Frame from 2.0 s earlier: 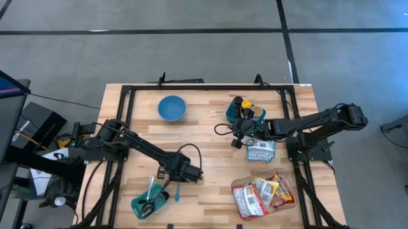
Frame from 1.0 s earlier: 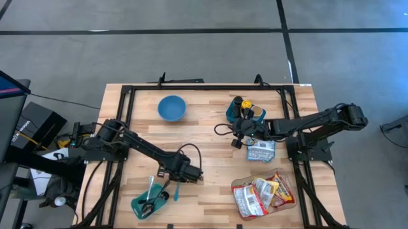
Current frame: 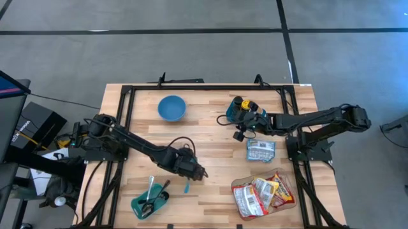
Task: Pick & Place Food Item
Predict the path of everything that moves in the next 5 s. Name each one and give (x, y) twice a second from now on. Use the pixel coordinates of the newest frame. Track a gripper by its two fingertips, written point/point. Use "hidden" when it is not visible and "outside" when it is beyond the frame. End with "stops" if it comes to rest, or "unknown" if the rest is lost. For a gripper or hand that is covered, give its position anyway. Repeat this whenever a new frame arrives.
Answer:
blue plastic spoon: (189, 176) (194, 177) (198, 178) (191, 181) (176, 186) (160, 191) (156, 192) (154, 193) (153, 194) (154, 197) (153, 198)
robot's left gripper: (190, 172)/(191, 172) (197, 174)/(198, 175) (201, 178)/(202, 179) (199, 174)/(200, 175) (184, 192)/(184, 193) (161, 189)/(162, 190) (154, 191)/(154, 192) (155, 190)/(156, 191) (157, 191)/(158, 192) (156, 194)/(157, 195) (156, 194)/(157, 195)

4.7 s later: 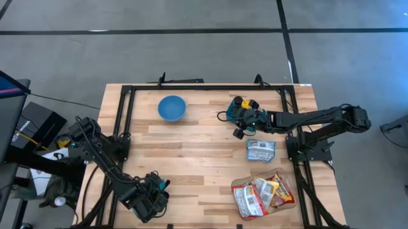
robot's left gripper: (156, 194)/(157, 195) (155, 195)/(156, 196) (154, 196)/(155, 197) (155, 195)/(157, 196) (162, 190)/(164, 191) (165, 191)/(166, 192) (174, 181)/(175, 182) (191, 165)/(192, 167) (205, 157)/(206, 159) (212, 146)/(213, 148) (212, 134)/(213, 136)

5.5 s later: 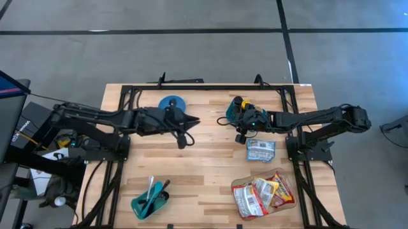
robot's left gripper: (200, 119)/(201, 121) (195, 114)/(196, 117) (196, 115)/(196, 117) (194, 108)/(195, 110) (193, 108)/(193, 111) (193, 108)/(194, 110) (192, 110)/(192, 112) (174, 107)/(175, 109) (161, 110)/(162, 112) (160, 107)/(161, 109) (159, 112)/(159, 114)
robot's right gripper: (231, 124)/(232, 121) (230, 124)/(231, 120) (221, 133)/(221, 132) (226, 127)/(226, 127) (246, 124)/(246, 124) (259, 126)/(259, 126) (261, 135)/(261, 135) (264, 133)/(265, 133) (269, 133)/(269, 133) (269, 138)/(269, 138) (263, 142)/(263, 142)

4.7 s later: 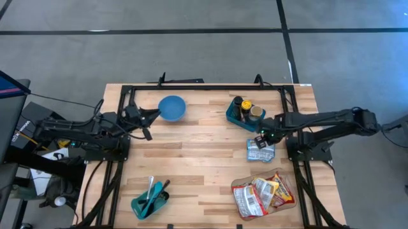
light blue snack packet: (261, 150) (258, 151) (254, 152) (252, 153) (252, 153) (252, 153) (247, 152) (241, 152) stops
robot's right gripper: (268, 141)/(268, 141) (259, 144)/(259, 144) (252, 147)/(252, 147) (246, 147)/(246, 147) (257, 142)/(257, 142) (271, 145)/(271, 145) (265, 152)/(265, 152) (250, 149)/(250, 149) (250, 146)/(250, 146) (258, 145)/(258, 145) (261, 150)/(261, 150)

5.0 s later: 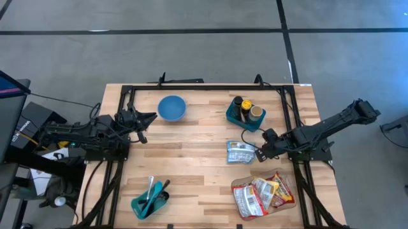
light blue snack packet: (241, 152) (241, 152) (241, 152) (240, 152) (240, 152) (240, 152) (239, 152) (237, 150) (235, 149) stops
robot's right gripper: (261, 150)/(261, 150) (260, 150)/(260, 150) (260, 150)/(261, 150) (253, 154)/(258, 153) (251, 154)/(256, 154) (252, 155)/(256, 155) (248, 158)/(252, 159) (247, 154)/(250, 155) (248, 151)/(248, 151) (248, 148)/(248, 148) (243, 148)/(243, 148)

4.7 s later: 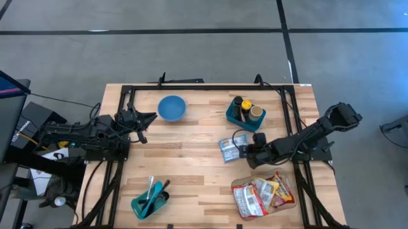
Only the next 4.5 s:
light blue snack packet: (234, 148) (234, 147) (234, 146) (233, 144) (231, 146) (239, 155) (255, 167) (271, 180) (279, 183) (284, 184)
robot's right gripper: (246, 148)/(246, 148) (241, 147)/(241, 147) (238, 144)/(238, 144) (235, 142)/(235, 142) (233, 144)/(233, 144) (241, 151)/(241, 151) (264, 161)/(264, 161) (278, 173)/(278, 173) (291, 181)/(291, 181) (289, 183)/(289, 183)

